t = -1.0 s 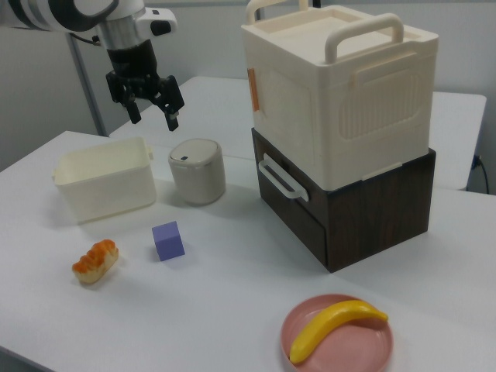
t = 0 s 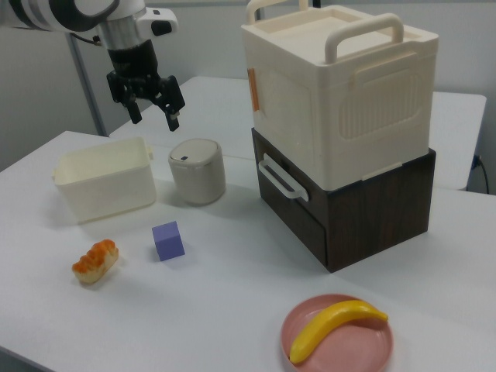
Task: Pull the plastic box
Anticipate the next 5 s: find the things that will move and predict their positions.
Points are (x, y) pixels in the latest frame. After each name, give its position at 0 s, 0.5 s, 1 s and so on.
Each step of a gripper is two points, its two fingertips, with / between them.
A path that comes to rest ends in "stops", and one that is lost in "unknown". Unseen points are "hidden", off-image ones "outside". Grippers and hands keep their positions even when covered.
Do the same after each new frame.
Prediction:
gripper: (174, 129)/(140, 123) (174, 129)/(140, 123) (174, 129)/(140, 123) (174, 129)/(140, 123) (163, 128)/(128, 119) (135, 126)/(100, 122) (122, 139)/(88, 140) (112, 151)/(78, 156) (116, 162)/(83, 170) (117, 171)/(85, 183) (120, 176)/(88, 190)

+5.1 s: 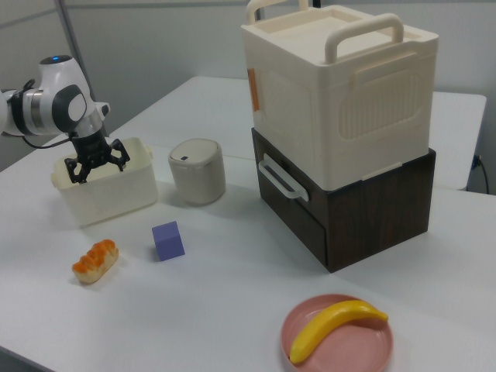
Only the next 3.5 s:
cream plastic box: (106, 181) (109, 188) (111, 192) (114, 195) (117, 198) stops
gripper: (122, 177)/(91, 191) (130, 185)/(98, 198) (137, 192)/(104, 205) (138, 193)/(104, 206) (128, 158)/(93, 166) (155, 144)/(125, 136) (174, 137)/(147, 124) (159, 143)/(132, 131)

